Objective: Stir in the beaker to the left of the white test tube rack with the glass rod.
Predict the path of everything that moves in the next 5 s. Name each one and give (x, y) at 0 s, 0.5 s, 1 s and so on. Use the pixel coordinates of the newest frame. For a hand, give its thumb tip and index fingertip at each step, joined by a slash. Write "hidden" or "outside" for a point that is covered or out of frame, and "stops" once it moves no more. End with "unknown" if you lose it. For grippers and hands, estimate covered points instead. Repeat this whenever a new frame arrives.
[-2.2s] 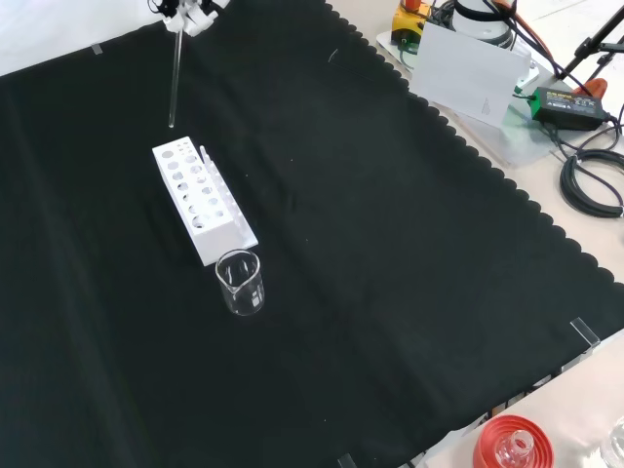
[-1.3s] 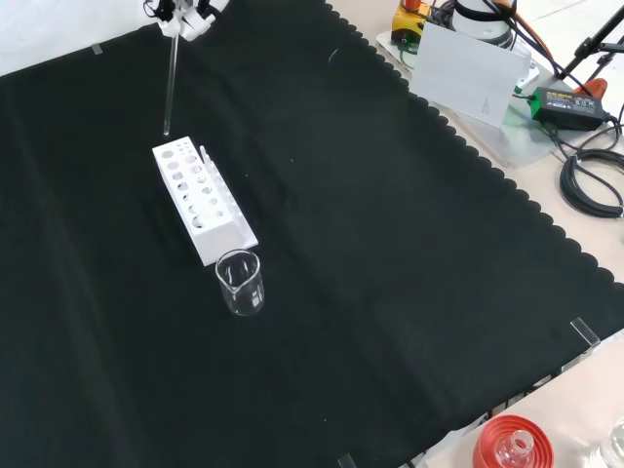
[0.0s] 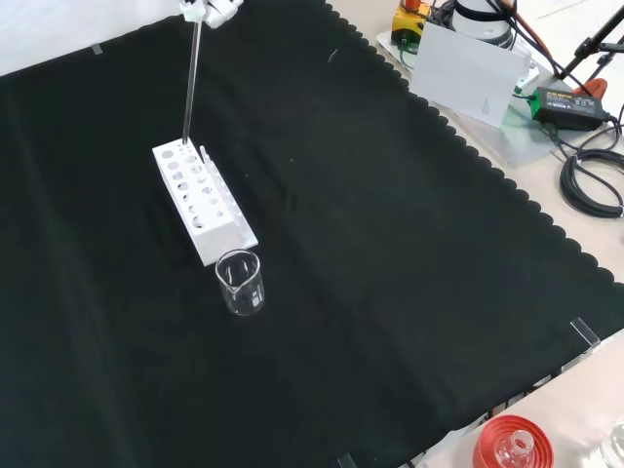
glass rod: (193, 60) (206, 71) (220, 84) (235, 103) (243, 126) (241, 143) (241, 167) (240, 184) (237, 196) (242, 204) (248, 216)
five-fingered robot hand: (206, 15)/(195, 14) (220, 23)/(209, 23) (235, 34)/(224, 34) (251, 54)/(241, 55) (258, 79)/(247, 81) (255, 98)/(245, 101) (252, 124)/(243, 128) (250, 145)/(241, 149) (247, 157)/(238, 162) (251, 167)/(242, 172) (256, 181)/(247, 187)

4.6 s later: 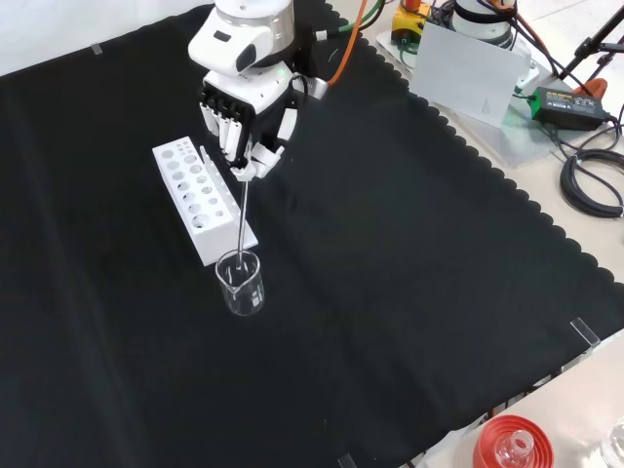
glass rod: (244, 206) (249, 218) (252, 232) (243, 246) (235, 232) (238, 227) (248, 237) (241, 246) (226, 239) (228, 231) (251, 231)
five-fingered robot hand: (253, 169)/(244, 174) (256, 184)/(248, 190) (258, 202)/(251, 209) (249, 214)/(241, 220) (241, 201)/(233, 207) (243, 195)/(236, 201) (254, 204)/(246, 210) (246, 215)/(238, 222) (228, 209)/(220, 216) (231, 197)/(223, 203) (255, 196)/(248, 203)

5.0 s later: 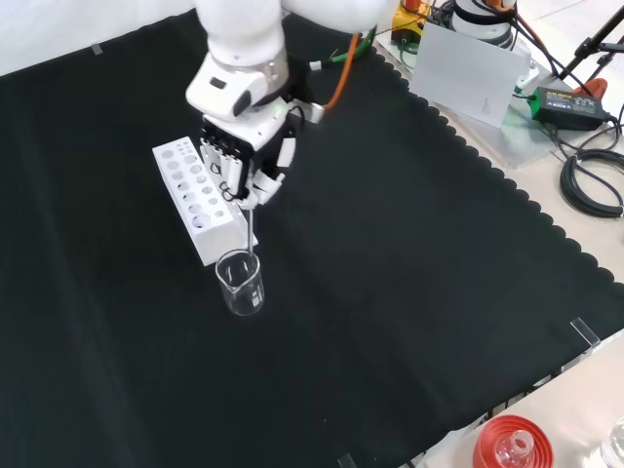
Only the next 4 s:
glass rod: (251, 231) (251, 248) (244, 253) (229, 239) (224, 221) (232, 208) (255, 216) (260, 224) (259, 228)
five-fingered robot hand: (255, 196)/(248, 203) (261, 217)/(253, 225) (253, 225)/(245, 232) (233, 206)/(225, 212) (226, 181)/(218, 187) (238, 172)/(229, 177) (264, 181)/(255, 186) (270, 190)/(261, 196) (269, 195)/(261, 201)

